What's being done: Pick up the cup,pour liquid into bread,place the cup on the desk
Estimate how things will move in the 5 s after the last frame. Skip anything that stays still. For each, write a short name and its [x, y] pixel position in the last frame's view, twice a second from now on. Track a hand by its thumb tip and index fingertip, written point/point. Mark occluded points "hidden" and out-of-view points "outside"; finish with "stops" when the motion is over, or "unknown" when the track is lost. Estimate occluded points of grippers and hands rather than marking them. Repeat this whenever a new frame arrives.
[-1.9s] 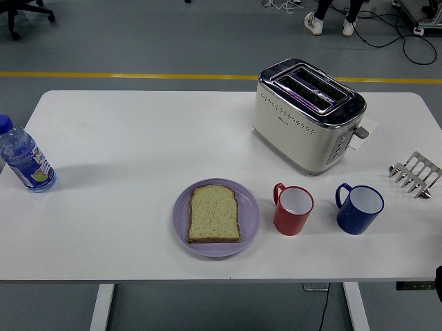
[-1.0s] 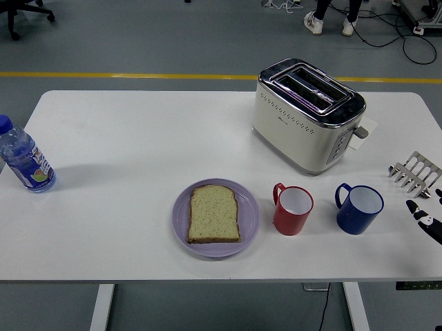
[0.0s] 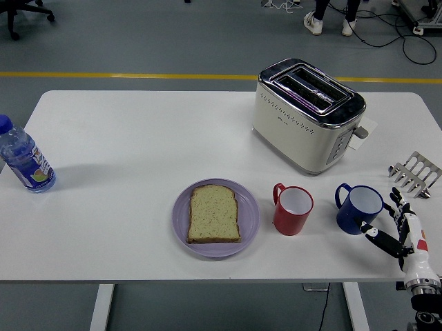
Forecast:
blue mug: [360, 210] [360, 210] [360, 210] [360, 210] [360, 210] [363, 208] [369, 205] [375, 170] [351, 145] [297, 142] [265, 141]
five-fingered robot hand: [356, 219]/[394, 188] [347, 217]/[385, 187] [342, 212]/[381, 185] [340, 210]/[379, 184] [338, 208]/[377, 183] [342, 204]/[378, 180] [349, 198]/[381, 184] [352, 166]/[387, 149] [327, 148]/[362, 121] [276, 156]/[302, 116] [251, 164]/[261, 116]

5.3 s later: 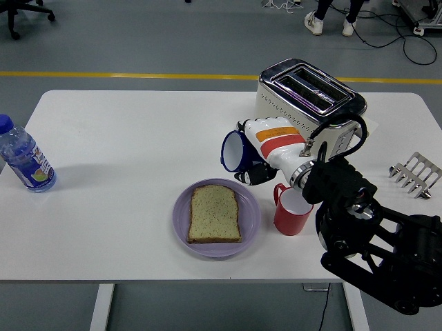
blue mug: [245, 151] [229, 174] [228, 177] [252, 140] [304, 105] [355, 118] [384, 148] [385, 179] [379, 196] [376, 202] [371, 204]
five-fingered robot hand: [236, 176]/[238, 124] [227, 196]/[209, 152] [227, 197]/[204, 157] [240, 160]/[239, 116] [278, 118]/[309, 77] [329, 122]/[369, 92] [360, 150]/[399, 127] [363, 177]/[399, 161] [358, 193]/[393, 178] [355, 200]/[389, 184] [350, 202]/[383, 184]

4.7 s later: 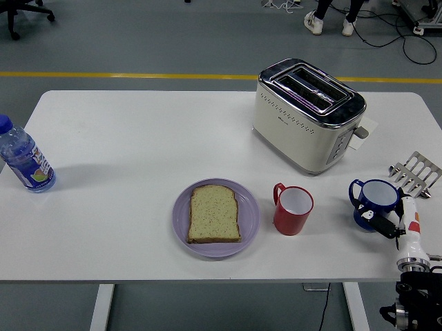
blue mug: [375, 204] [368, 205] [363, 206] stops
five-fingered robot hand: [354, 201]/[387, 185] [347, 202]/[380, 184] [342, 203]/[377, 179] [344, 202]/[384, 169] [357, 181]/[406, 140] [393, 136]/[432, 105] [434, 124]/[439, 110] [439, 152]/[436, 130] [438, 158]/[436, 137] [440, 159]/[438, 138] [441, 161]/[440, 140]

